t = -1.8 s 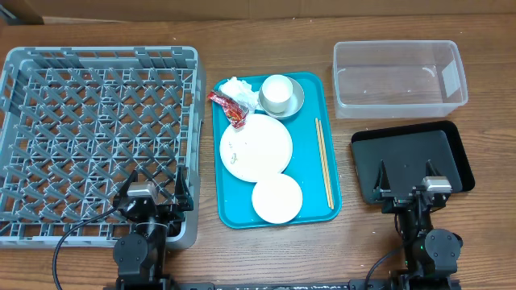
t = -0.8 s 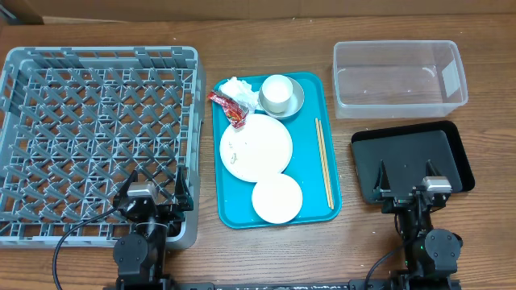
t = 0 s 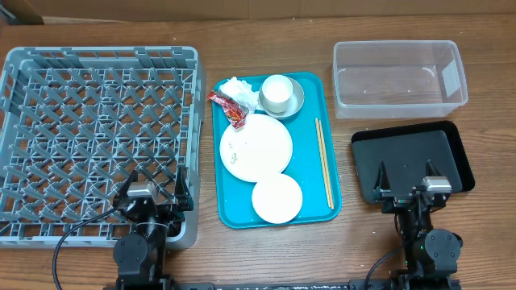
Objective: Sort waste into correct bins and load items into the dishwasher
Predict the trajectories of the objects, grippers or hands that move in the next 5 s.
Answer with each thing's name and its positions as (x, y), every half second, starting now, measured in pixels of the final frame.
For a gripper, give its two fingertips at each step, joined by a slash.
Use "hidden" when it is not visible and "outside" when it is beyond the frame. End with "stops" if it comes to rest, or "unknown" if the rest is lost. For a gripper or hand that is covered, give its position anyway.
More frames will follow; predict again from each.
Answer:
robot's left gripper: (136, 172)/(179, 168) (135, 164)/(178, 162) (125, 157)/(176, 167) (119, 114)/(172, 120) (160, 83)/(200, 87) (177, 86)/(218, 90) (159, 86)/(202, 81) (88, 110)/(126, 82) (75, 116)/(110, 85) (53, 126)/(83, 89) (49, 121)/(78, 83)
robot's right gripper: (382, 162)/(427, 162) (382, 162)/(427, 162) (382, 162)/(427, 162) (382, 162)/(427, 162) (382, 162)/(427, 162) (382, 162)/(427, 162) (382, 162)/(427, 162) (382, 162)/(427, 162) (380, 161)/(425, 160) (408, 186)/(473, 171) (382, 107)/(444, 71)

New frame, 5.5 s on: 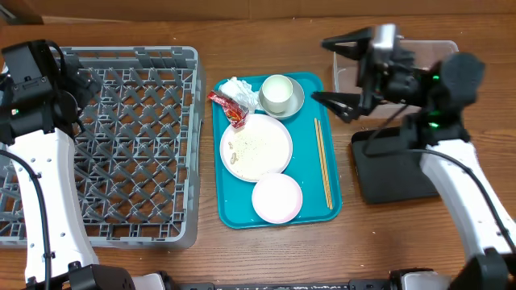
red wrapper: (229, 108) (229, 108) (229, 108) (229, 108) (229, 108) (229, 108) (228, 107) (226, 105) (263, 81) (358, 22) (382, 41)
robot's right gripper: (309, 88)/(319, 40) (274, 30)/(311, 24) (231, 37)/(272, 20) (228, 51)/(268, 50) (210, 46)/(249, 43) (220, 93)/(243, 85) (222, 110)/(243, 100) (235, 112)/(238, 110) (229, 85)/(229, 85) outside (385, 26)/(404, 52)

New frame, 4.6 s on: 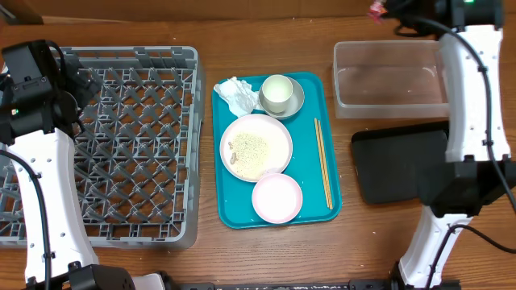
red wrapper: (377, 10) (383, 49) (387, 80) stops
large crumpled white napkin: (237, 96) (237, 96) (237, 96) (237, 96) (237, 96) (236, 97) (235, 85) (248, 37) (293, 51) (339, 66) (376, 77)
white cup: (277, 93) (277, 93) (277, 93) hidden hidden hidden (290, 95) stops
robot's right gripper: (395, 7)/(395, 7) (383, 27)/(402, 54) (320, 24)/(341, 43) (216, 64)/(245, 56) (227, 81)/(251, 72) (232, 95)/(250, 88) (237, 92)/(237, 92) (298, 13)/(298, 13) (411, 28)/(415, 33) (368, 30)/(396, 58) (232, 45)/(268, 43)

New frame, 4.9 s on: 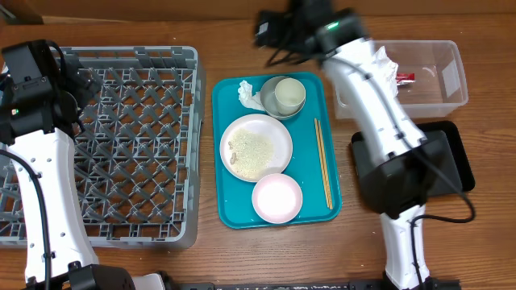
small white napkin piece: (250, 97) hidden hidden hidden hidden hidden hidden (377, 79) stops
robot's right gripper: (255, 33)/(290, 37) (225, 89)/(255, 78) (226, 99)/(251, 89) (230, 104)/(253, 95) (244, 99)/(244, 99) (237, 71)/(237, 71) (311, 23)/(311, 23) (387, 22)/(418, 46) (333, 26)/(367, 44) (245, 59)/(285, 60) (240, 72)/(280, 69)

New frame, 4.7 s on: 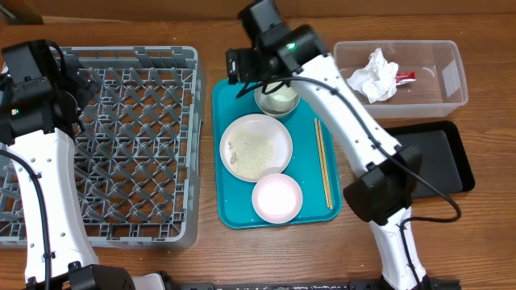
white cup: (282, 92) (282, 92) (282, 92) (282, 92) (282, 92) (282, 92) (282, 92) (282, 92) (282, 92) (282, 92) (258, 78)
robot's left gripper: (49, 123)/(78, 85) (49, 123)/(78, 85) (49, 123)/(78, 85) (114, 74)/(139, 45) (224, 26)/(275, 32) (266, 39)/(302, 50) (280, 72)/(307, 82) (287, 90)/(310, 100) (291, 94)/(301, 99) (291, 95)/(291, 95) (292, 77)/(292, 77)
robot's right gripper: (235, 72)/(275, 69) (273, 47)/(314, 52) (436, 7)/(473, 35) (466, 10)/(501, 41) stops

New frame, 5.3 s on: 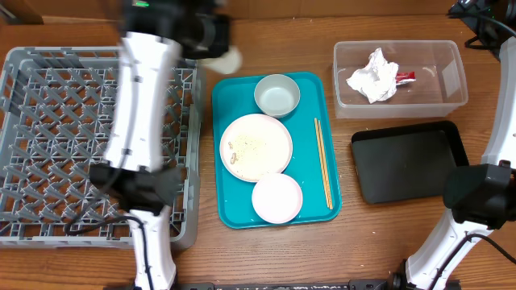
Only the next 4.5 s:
white cup: (222, 60) (156, 65) (156, 89) (154, 107) (147, 108) (141, 108) (134, 112) (133, 116) stops
robot's left gripper: (227, 47)/(227, 47) (150, 51)/(150, 51) (149, 76)/(149, 76) (146, 95)/(146, 95) (137, 93)/(137, 93) (130, 91)/(130, 91) (119, 95)/(121, 92) (87, 103)/(100, 86) (139, 90)/(139, 90) (145, 100)/(145, 100)

